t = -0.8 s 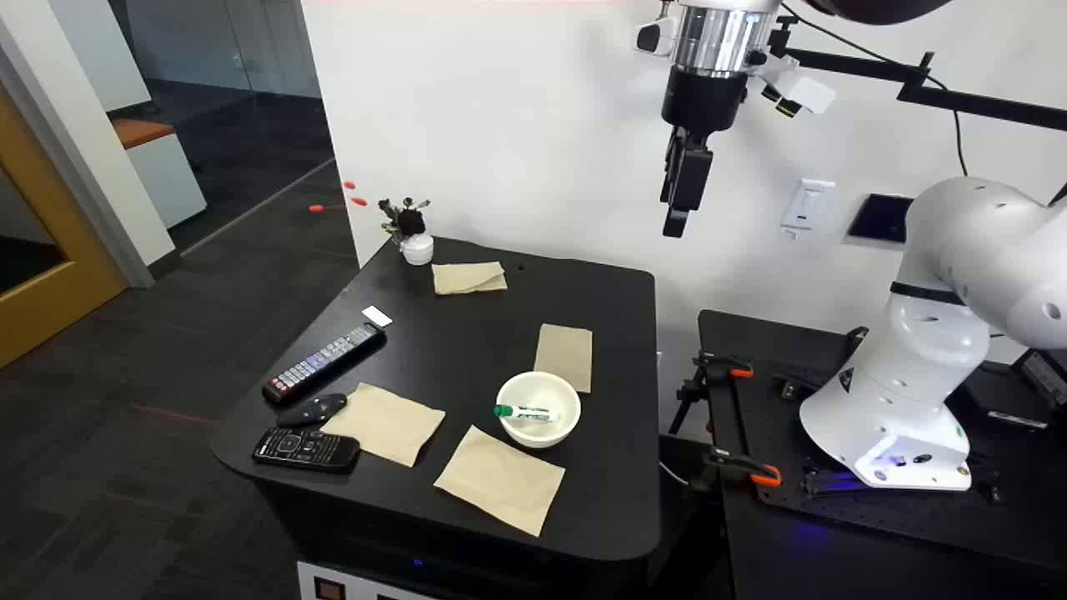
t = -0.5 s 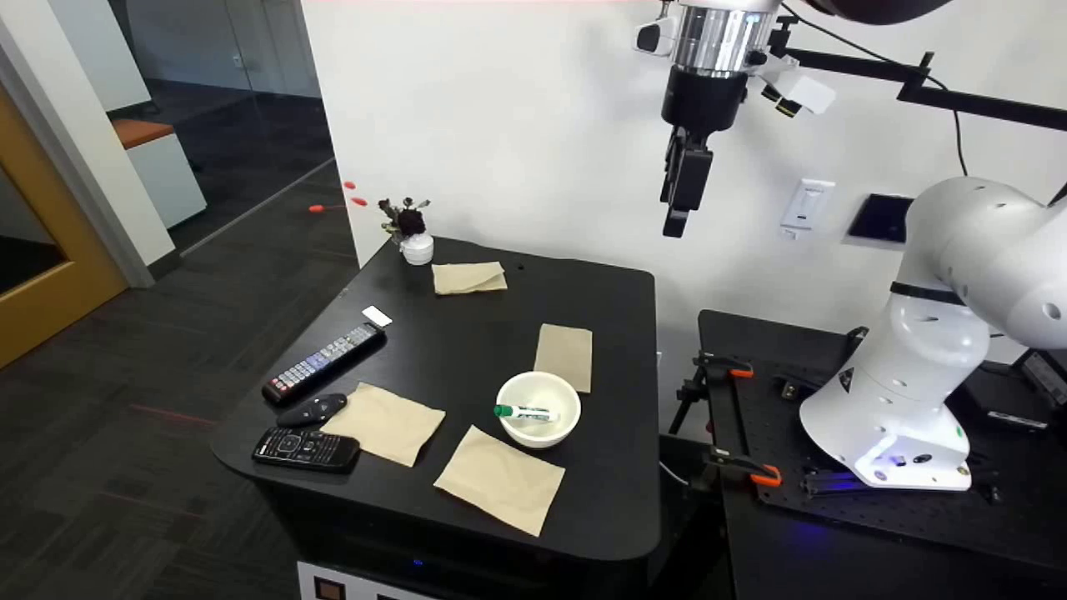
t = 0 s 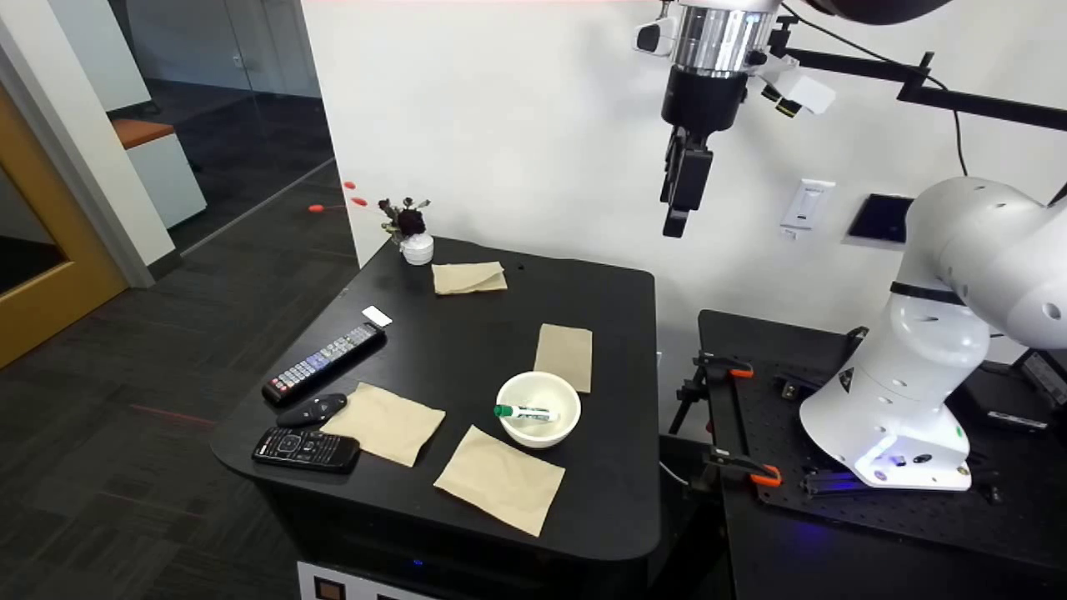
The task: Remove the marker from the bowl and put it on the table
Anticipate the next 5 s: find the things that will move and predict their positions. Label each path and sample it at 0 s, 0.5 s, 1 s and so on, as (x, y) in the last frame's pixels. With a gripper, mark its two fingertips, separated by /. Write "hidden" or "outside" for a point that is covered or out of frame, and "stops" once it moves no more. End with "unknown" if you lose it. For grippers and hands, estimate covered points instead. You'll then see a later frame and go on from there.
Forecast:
gripper: (665, 203)/(670, 233) (665, 203)/(669, 234) (627, 229)/(635, 264) (601, 278)/(621, 319) (602, 298)/(626, 340) (589, 304)/(613, 346) (566, 327)/(592, 370) (559, 350)/(587, 392) (539, 366)/(564, 408) (522, 382)/(542, 417) (514, 398)/(527, 421)

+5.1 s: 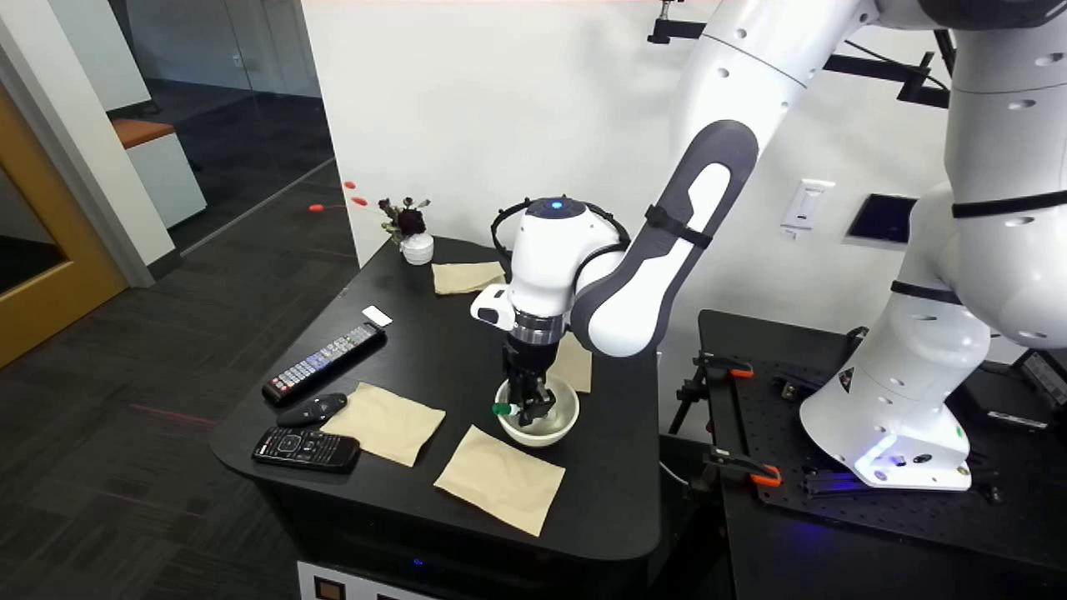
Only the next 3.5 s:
green-capped white marker: (523, 412) (516, 402) (507, 353) (515, 295) (513, 268) (499, 283) (488, 302) (480, 317)
gripper: (514, 401)/(525, 421) (509, 406)/(514, 414) (499, 357)/(503, 366) (504, 290)/(506, 298) (510, 262)/(512, 270) (491, 288)/(493, 295) (483, 300)/(484, 307) (477, 280)/(479, 301)

